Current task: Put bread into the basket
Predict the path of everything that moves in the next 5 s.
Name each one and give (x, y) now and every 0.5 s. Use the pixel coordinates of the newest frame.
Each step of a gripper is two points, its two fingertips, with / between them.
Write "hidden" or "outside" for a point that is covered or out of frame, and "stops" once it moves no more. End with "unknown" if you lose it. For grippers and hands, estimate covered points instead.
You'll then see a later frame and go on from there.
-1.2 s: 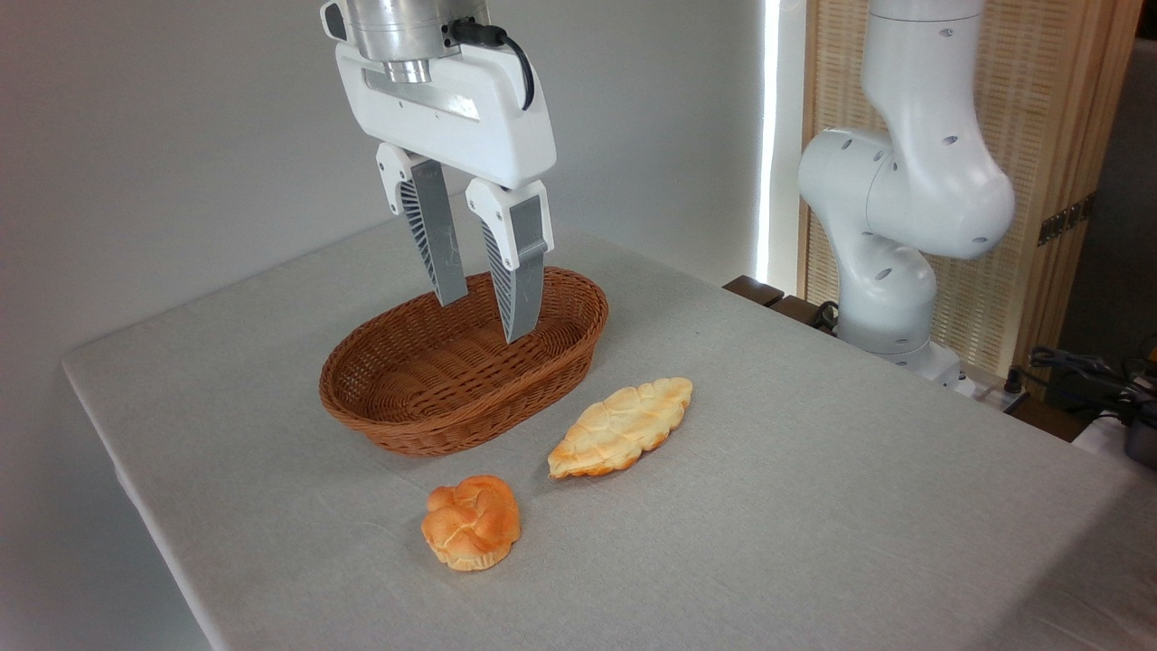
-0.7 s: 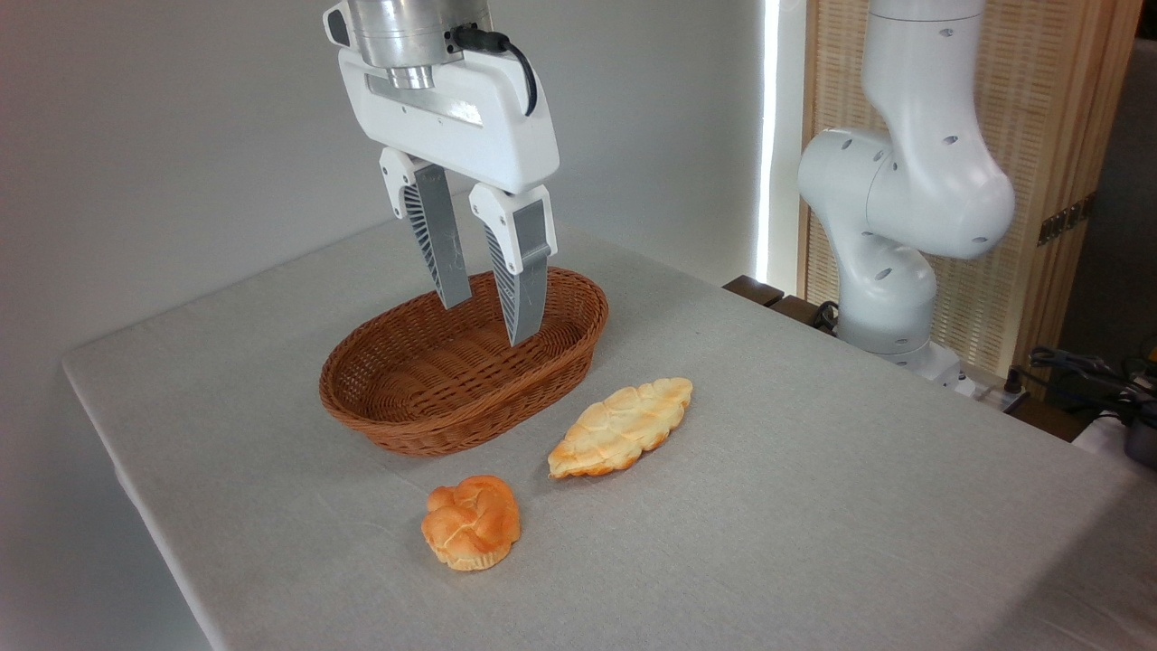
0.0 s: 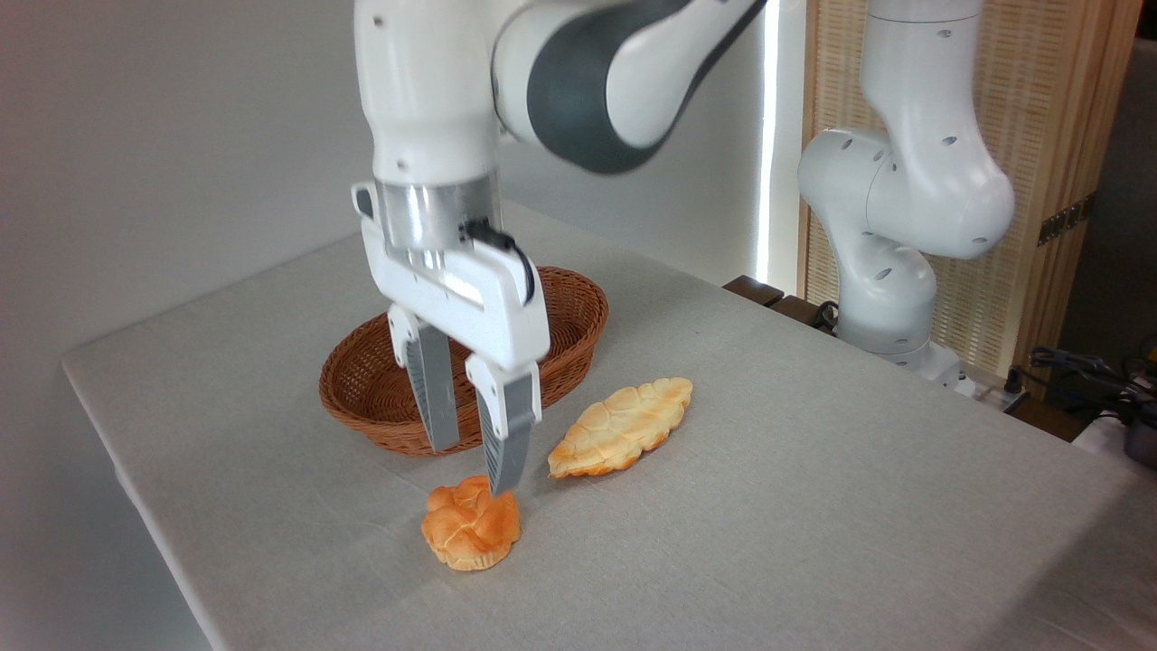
round orange bread roll: (472, 523) (459, 505) (463, 506) (439, 459) (416, 392) (414, 368) (423, 383) stops
robot gripper: (446, 447)/(504, 492) (452, 485)/(504, 541) (457, 490)/(488, 528) (434, 440)/(468, 472) (409, 373)/(443, 400) (397, 339)/(437, 369) (398, 338)/(458, 379) (414, 334)/(480, 372) (428, 318)/(493, 356) (443, 303)/(505, 341) (435, 302)/(499, 341)

